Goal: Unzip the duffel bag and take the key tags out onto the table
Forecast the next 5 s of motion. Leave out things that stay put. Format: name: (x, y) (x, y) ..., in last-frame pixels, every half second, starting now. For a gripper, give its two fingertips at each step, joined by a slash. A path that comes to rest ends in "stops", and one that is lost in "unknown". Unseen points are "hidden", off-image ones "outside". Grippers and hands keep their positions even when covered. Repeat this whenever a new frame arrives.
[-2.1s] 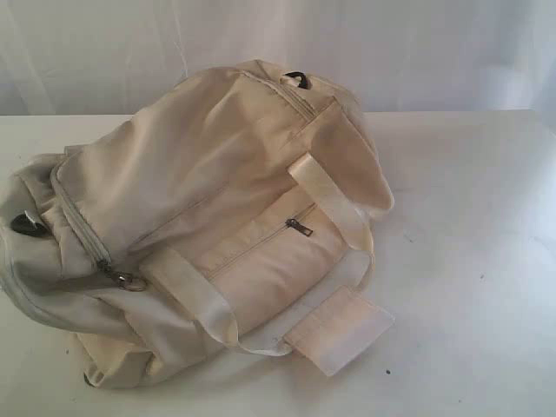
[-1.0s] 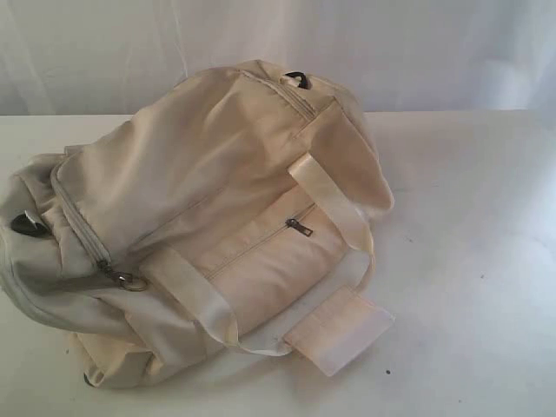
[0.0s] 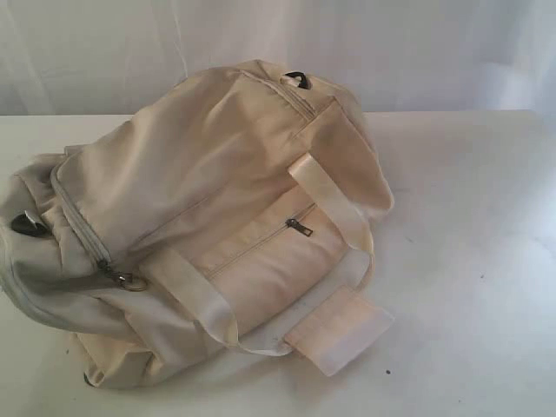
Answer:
beige duffel bag: (196, 226) (196, 226) (196, 226) (196, 226) (197, 227) (211, 234) (260, 252) (304, 264) stops
robot's left gripper: outside outside outside outside outside outside outside outside (45, 250)/(48, 251) (82, 219)/(124, 218) (121, 247)/(128, 246)
robot's right gripper: outside outside (488, 132)/(488, 132) (334, 82)/(372, 63) (293, 113)/(328, 87) (341, 145)/(346, 142) (421, 195)/(426, 190) (489, 248)/(496, 243) (467, 248)/(500, 230) (462, 191)/(519, 172) (456, 186)/(512, 168)

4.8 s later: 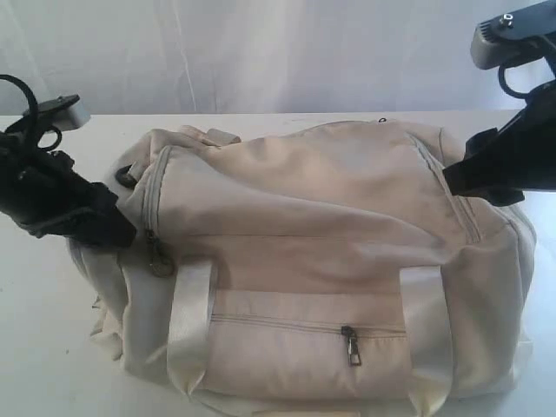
beige duffel bag: (308, 265) (308, 268) (301, 275) stops
robot's left gripper: (105, 237)/(140, 233) (111, 258)/(118, 257) (88, 275)/(96, 275) (112, 244)/(119, 243) (119, 241)/(126, 240) stops
robot's right gripper: (456, 187)/(513, 169) (455, 186)/(512, 168) (406, 176)/(457, 161) (136, 296)/(173, 247) (137, 321)/(171, 273) (154, 294)/(160, 285) (146, 300)/(147, 299) (142, 266)/(143, 265) (164, 197)/(165, 196) (156, 174)/(157, 173) (152, 150)/(154, 150)

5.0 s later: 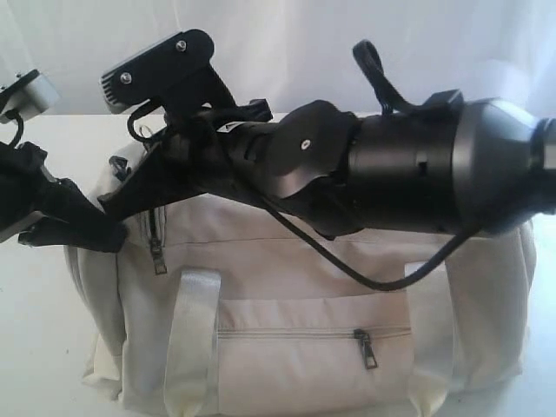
beige duffel bag: (302, 273) (302, 273) (297, 273) (295, 272) (292, 271) stops
robot's left gripper: (121, 240)/(127, 239) (120, 240)/(127, 239) (81, 264)/(89, 263) (68, 281)/(77, 281) (65, 286)/(74, 285) (66, 282)/(75, 282) (52, 213)/(100, 211) (133, 112)/(168, 103) (168, 143)/(193, 141) (178, 151)/(182, 151) (156, 162)/(161, 163)
robot's right gripper: (152, 150)/(154, 150) (162, 148)/(164, 147) (178, 131)/(179, 130) (221, 125)/(222, 125) (236, 130)/(237, 130) (254, 125)/(255, 125) (249, 132)/(250, 131) (246, 145)/(247, 145) (246, 151)/(247, 151) (246, 147)/(247, 147) (249, 133)/(250, 133)

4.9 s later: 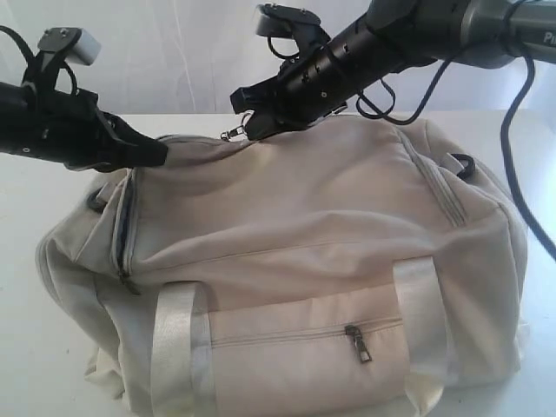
robot's left gripper: (161, 155)/(166, 155) (148, 165)/(153, 166) (149, 162)/(153, 163) (148, 163)/(153, 164) (148, 164)/(153, 165) (150, 165)/(154, 166) (170, 81)/(199, 99) (338, 96)/(371, 133) (347, 120)/(369, 145) (336, 103)/(379, 153) (349, 126)/(361, 139)
robot's right gripper: (248, 136)/(249, 136) (252, 106)/(253, 106) (286, 92)/(287, 92) (356, 84)/(357, 84) (412, 84)/(413, 84) (439, 113)/(440, 113) (416, 93)/(417, 92) (418, 94)/(419, 94) (420, 88)/(421, 88) (420, 88)/(421, 88) (420, 110)/(421, 110)

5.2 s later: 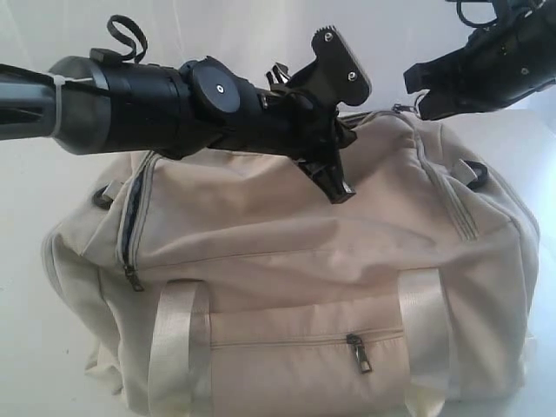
robot's left gripper: (353, 130)/(357, 134) (346, 107)/(350, 112) (316, 126)/(320, 129) (313, 130)/(342, 151) (321, 119)/(354, 132) (367, 121)/(392, 131) (372, 105)/(377, 107) (337, 115)/(342, 116) (329, 117)/(335, 118) (323, 120)/(328, 122) (325, 127)/(330, 129)
robot's right gripper: (421, 114)/(422, 114) (428, 111)/(429, 111) (428, 122)/(429, 122) (432, 147)/(433, 147) (431, 147)/(432, 147) (431, 147)/(432, 147) (431, 146)/(432, 146) (432, 154)/(434, 154) (451, 166)/(452, 166) (477, 191)/(478, 191) (508, 258)/(510, 257)

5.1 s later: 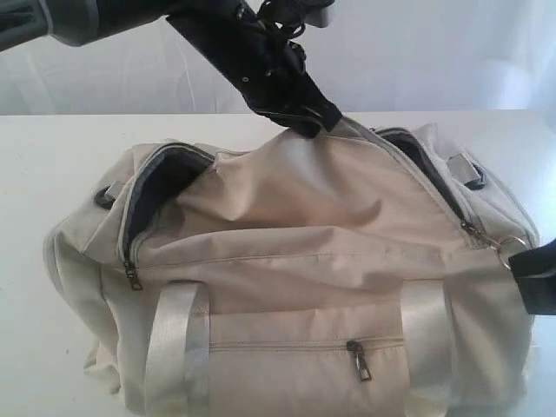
robot's left gripper: (318, 124)/(323, 126) (307, 144)/(312, 146) (347, 161)/(353, 162) outside outside (297, 240)/(318, 264) (186, 244)/(189, 248) (150, 179)/(153, 183) (268, 159)/(271, 160) (316, 219)/(332, 224) (311, 226)/(367, 239)
robot's right gripper: (515, 271)/(517, 271) (517, 254)/(519, 254) (488, 248)/(552, 231) (528, 249)/outside (528, 249)/outside (526, 247)/outside (523, 246)/outside (554, 247)/(554, 247) outside outside outside

